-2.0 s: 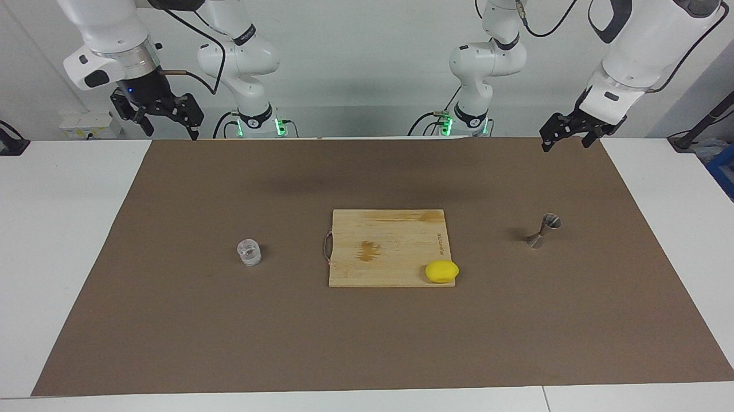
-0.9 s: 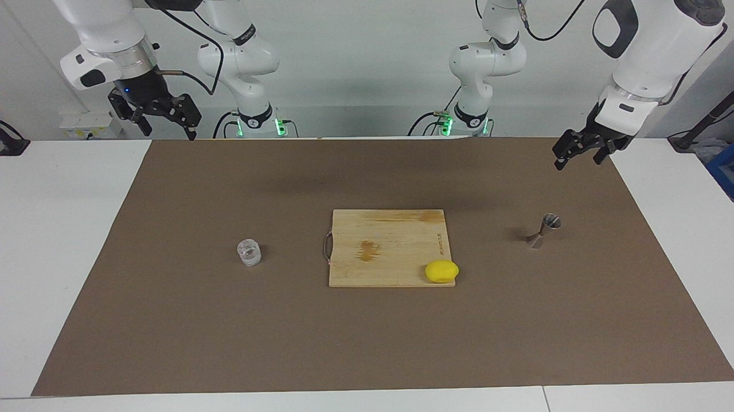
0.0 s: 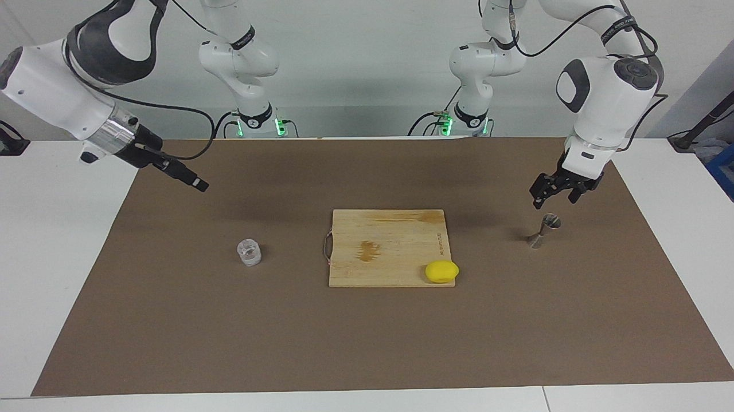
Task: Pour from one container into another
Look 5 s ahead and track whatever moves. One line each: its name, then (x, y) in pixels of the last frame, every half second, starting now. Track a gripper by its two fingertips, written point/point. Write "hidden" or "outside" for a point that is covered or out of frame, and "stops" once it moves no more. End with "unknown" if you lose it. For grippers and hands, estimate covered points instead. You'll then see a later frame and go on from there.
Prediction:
robot's left gripper: (539, 206)/(571, 200) (532, 210)/(564, 205) (528, 209)/(560, 204) (524, 205)/(556, 205) (547, 194)/(577, 207) (565, 191)/(590, 214) (551, 193)/(570, 222) (558, 197)/(579, 225) (548, 203)/(568, 230) (557, 201)/(578, 226) (548, 207)/(567, 232)
robot's right gripper: (189, 178)/(206, 188) (206, 201)/(205, 226) (224, 214)/(216, 244) (236, 223)/(230, 253) (242, 228)/(235, 258) (247, 230)/(242, 260) (250, 232)/(244, 262) (252, 232)/(246, 262) (254, 235)/(249, 262) (255, 237)/(251, 261) (257, 242)/(254, 257)

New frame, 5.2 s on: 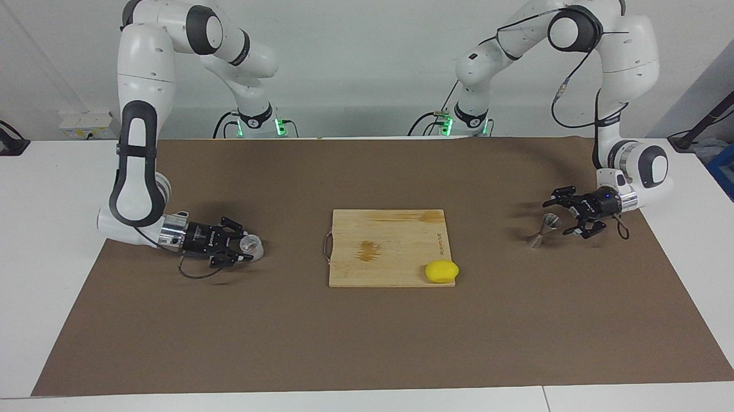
small clear glass cup: (251, 247) (245, 249) (243, 243) (251, 240) (263, 235) (281, 228) (291, 228) stops
metal jigger: (544, 230) (544, 230) (544, 230) (543, 229) (541, 229) (537, 230) (513, 229) (479, 224) (439, 226) (399, 229) (369, 227)
robot's left gripper: (546, 206)/(565, 231) (541, 206)/(560, 231) (539, 206)/(558, 231) (540, 211)/(552, 228) (541, 213)/(551, 227) (537, 213)/(547, 228) (515, 213)/(523, 229) (483, 206)/(490, 222) (436, 211)/(443, 227) (395, 215)/(403, 232) (363, 212)/(371, 227)
robot's right gripper: (256, 242)/(253, 257) (251, 245)/(247, 260) (249, 238)/(245, 255) (258, 234)/(254, 251) (269, 230)/(266, 246) (286, 223)/(284, 239) (295, 222)/(294, 239) stops

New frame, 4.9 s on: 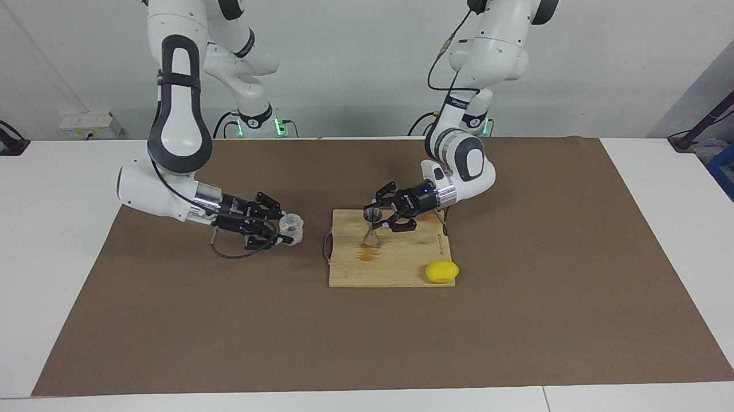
small clear glass cup: (291, 229) (291, 229) (292, 230) (293, 230) (299, 228) (324, 220) (333, 215) (337, 211) (342, 207) (345, 207) (349, 208)
robot's left gripper: (367, 212)/(374, 227) (359, 214)/(367, 229) (357, 217)/(366, 231) (359, 215)/(372, 237) (367, 215)/(384, 240) (390, 213)/(407, 238) (420, 206)/(436, 231) (458, 197)/(472, 220) (486, 186)/(498, 207) (526, 178)/(535, 198) (572, 158)/(579, 180)
robot's right gripper: (295, 223)/(293, 240) (295, 224)/(292, 241) (294, 224)/(292, 241) (296, 224)/(294, 241) (302, 223)/(300, 239) (325, 215)/(325, 232) (335, 210)/(336, 226) (342, 206)/(344, 222) stops

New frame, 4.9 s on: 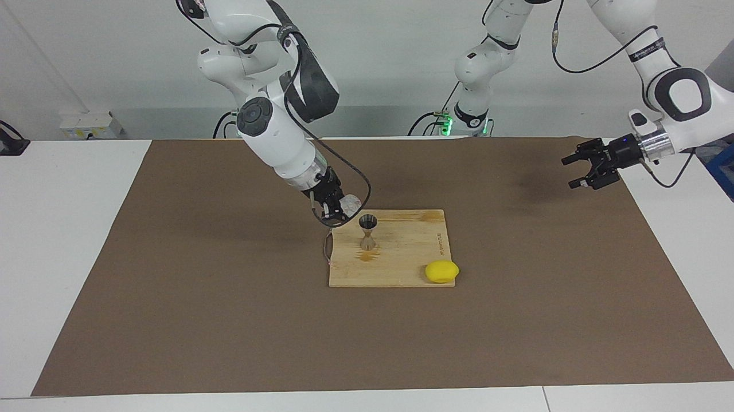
robot's left gripper: (564, 163)/(571, 185) (586, 145)/(594, 168) (567, 133)/(576, 160) (540, 136)/(556, 165) (520, 134)/(547, 159) (508, 132)/(543, 148) (544, 142)/(582, 149) (565, 146)/(600, 145) (576, 150)/(611, 149) (570, 170)/(608, 170) (571, 172)/(609, 171)

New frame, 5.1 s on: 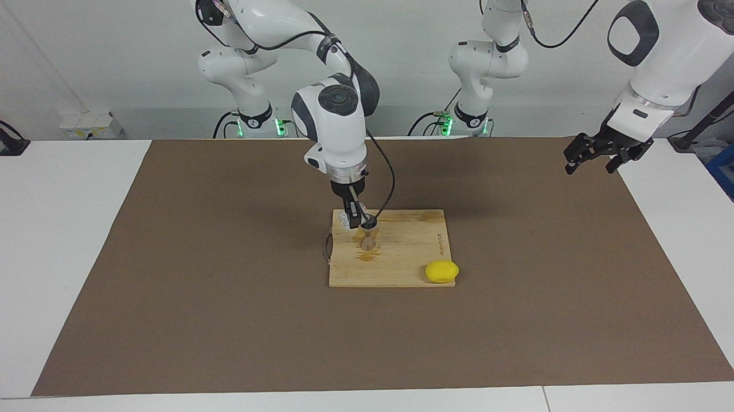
small clear glass cup: (354, 216) (354, 215) (353, 215) (352, 215) (353, 215) (353, 214) (354, 213) (354, 213) (353, 213) (353, 211) (342, 206)
robot's left gripper: (572, 170)/(609, 169) (569, 161)/(605, 158) stops
robot's right gripper: (350, 212)/(354, 227) (351, 211)/(356, 225) (348, 212)/(353, 226) (347, 211)/(352, 225) (348, 210)/(353, 225) (348, 209)/(354, 223) (350, 208)/(356, 222) (349, 209)/(355, 222) (350, 207)/(356, 221) (352, 205)/(357, 220) (338, 203)/(340, 219)

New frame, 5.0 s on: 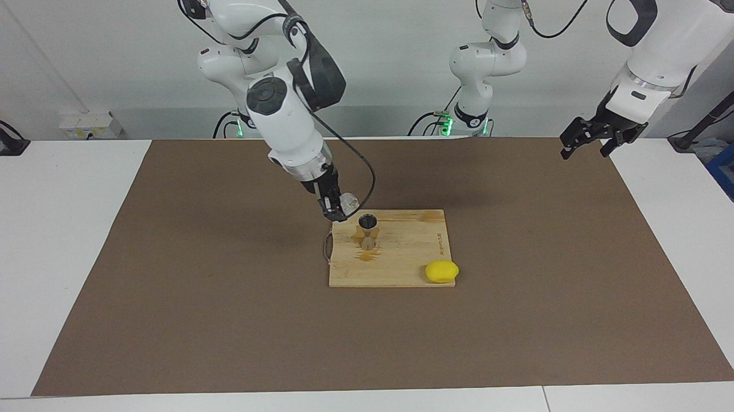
small clear glass cup: (346, 205) (300, 219) (256, 231) (245, 236) (237, 250) (250, 251) (255, 250) stops
robot's right gripper: (340, 203)/(343, 219) (301, 215)/(299, 232) (260, 224)/(256, 241) (246, 231)/(245, 247) (241, 246)/(236, 261) (258, 246)/(254, 261) (261, 245)/(258, 260) (263, 244)/(260, 259) (263, 245)/(260, 260) (263, 245)/(259, 260) (261, 242)/(255, 268)

